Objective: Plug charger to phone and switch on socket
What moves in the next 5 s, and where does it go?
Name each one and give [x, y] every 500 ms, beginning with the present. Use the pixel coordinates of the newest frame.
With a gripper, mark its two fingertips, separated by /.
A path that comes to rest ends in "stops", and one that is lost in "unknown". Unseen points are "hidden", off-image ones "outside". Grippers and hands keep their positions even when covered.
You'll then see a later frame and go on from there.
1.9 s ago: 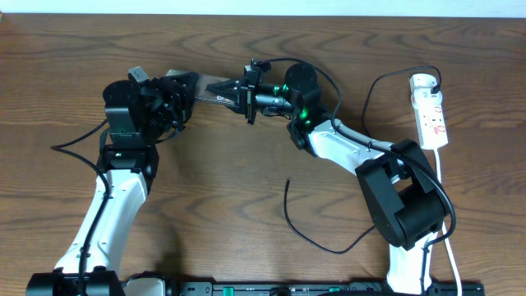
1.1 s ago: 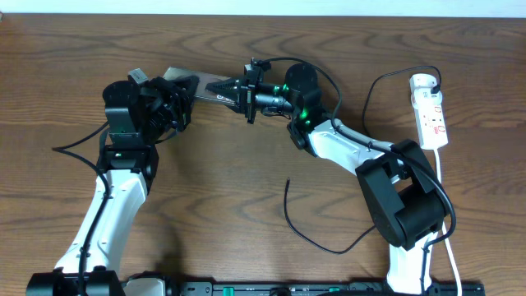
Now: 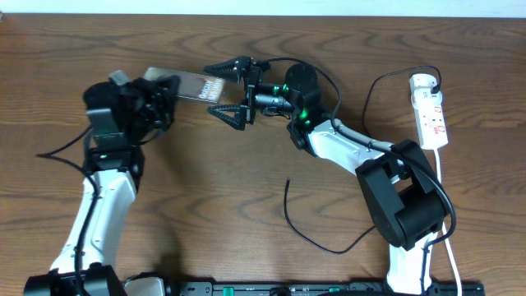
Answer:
Galaxy smartphone: [183, 86] [148, 75] [159, 84] [168, 90] [177, 96] [182, 99] stops
robot's left gripper: [175, 79]/[175, 78] [145, 66]/[145, 66] [158, 73]/[158, 73] [179, 81]/[178, 80] [183, 88]/[183, 88] stops
robot's right gripper: [208, 70]/[209, 107] [236, 66]/[241, 91] [265, 102]/[288, 123] [278, 144]/[319, 144] [283, 169]/[317, 172] [279, 186]/[312, 189] [284, 191]/[310, 194] [292, 197]/[313, 199] [294, 199]/[315, 201] [304, 201]/[325, 204] [298, 195]/[315, 198]

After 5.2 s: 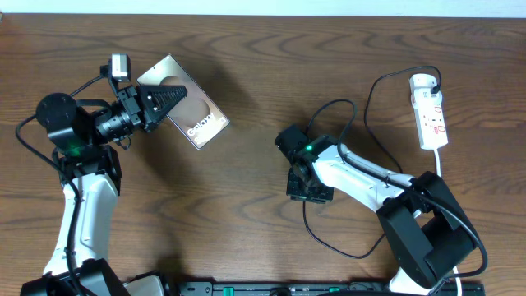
Galaxy smartphone: [183, 101] [183, 102] [184, 103] [185, 104] [185, 105] [185, 106] [185, 107] [186, 108] [187, 111] [199, 114] [201, 115]
black charging cable: [398, 166] [398, 166] [398, 166] [398, 167] [399, 167] [397, 165] [390, 161] [380, 155] [374, 158] [363, 168] [363, 168]
robot's left gripper: [184, 90]/[184, 90] [185, 91]/[184, 91] [185, 92]/[185, 92] [185, 92]/[185, 92] [186, 94]/[186, 93] [186, 94]/[186, 94] [186, 94]/[186, 94] [187, 96]/[187, 96] [188, 99]/[188, 99] [202, 103]/[202, 103] [206, 104]/[206, 104]
robot's right gripper: [301, 196]/[311, 198] [304, 197]/[309, 197] [304, 199]/[305, 199] [304, 206]/[307, 206] [304, 210]/[306, 211] [305, 211]/[305, 211] [298, 146]/[298, 146] [278, 135]/[278, 135] [250, 171]/[250, 171] [239, 175]/[239, 175] [238, 173]/[238, 173]

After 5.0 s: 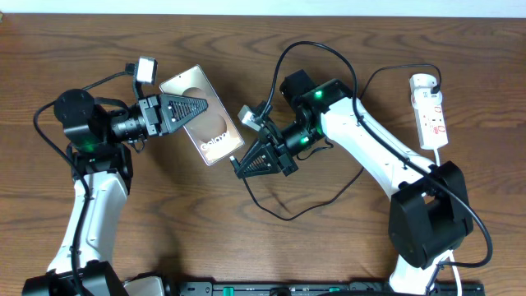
Galaxy smartphone: [201, 115] [205, 115] [205, 115] [205, 115] [196, 112] [196, 112] [200, 114] [204, 114] [207, 113] [210, 112] [212, 111]
robot's left gripper: [206, 104]/[206, 104] [210, 105]/[210, 105] [210, 105]/[210, 105] [209, 104]/[209, 104] [199, 101]/[199, 101] [200, 102]/[200, 102] [207, 104]/[207, 104] [210, 104]/[210, 104] [211, 103]/[211, 104] [216, 104]/[216, 104] [219, 103]/[219, 104]

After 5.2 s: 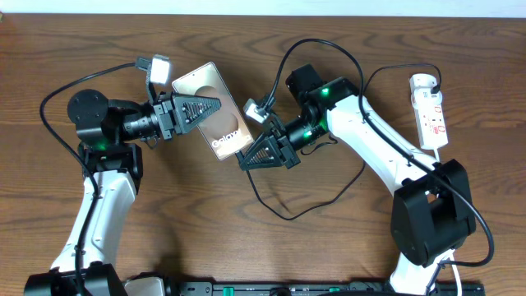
Galaxy smartphone: [213, 110] [214, 112] [216, 118] [205, 116] [198, 128] [191, 140] [186, 173] [180, 187] [179, 193] [180, 196] [181, 198]
black charging cable: [364, 164] [364, 165] [364, 165] [362, 167] [363, 169] [364, 171] [367, 178] [365, 180] stops
robot's left gripper: [219, 102]/[219, 103] [219, 102]/[219, 103] [224, 109]/[224, 109] [212, 106]/[212, 107] [179, 102]/[180, 102] [190, 129]/[190, 129] [182, 169]/[182, 168] [177, 179]/[178, 178] [175, 188]/[176, 187] [172, 193]/[175, 187] [172, 199]/[177, 190]
robot's right gripper: [242, 165]/[242, 165] [242, 164]/[242, 164] [245, 170]/[240, 155] [245, 172]/[240, 153] [243, 160]/[246, 143] [267, 136]/[295, 133] [281, 131]/[314, 126] [282, 133]/[316, 128] [279, 136]/[313, 130] stops

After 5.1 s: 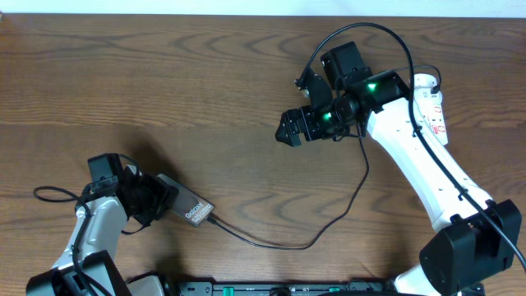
robot's left gripper: [172, 200]/[177, 191] [171, 208]/[180, 192] [162, 205]/[178, 179] [155, 179]/[176, 157] [153, 174]/[174, 154] [153, 174]/[174, 154] [153, 175]/[174, 154] stops
robot's right gripper: [278, 137]/[312, 130] [278, 137]/[312, 130] [285, 134]/[322, 128] [342, 119]/[382, 126] [432, 82]/[473, 105] [458, 80]/[503, 96] [429, 99]/[465, 108] [418, 93]/[449, 102] [416, 95]/[447, 103] [408, 98]/[438, 105] [408, 96]/[436, 105]

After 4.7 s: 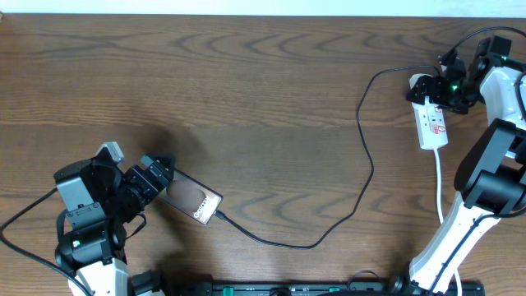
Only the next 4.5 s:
robot's right gripper: [408, 98]/[437, 105] [409, 97]/[436, 105] [410, 98]/[437, 106] [411, 102]/[439, 110] [410, 100]/[437, 109] [410, 99]/[435, 108] [438, 92]/[472, 109] [483, 86]/outside [496, 91]/outside [496, 91]/outside

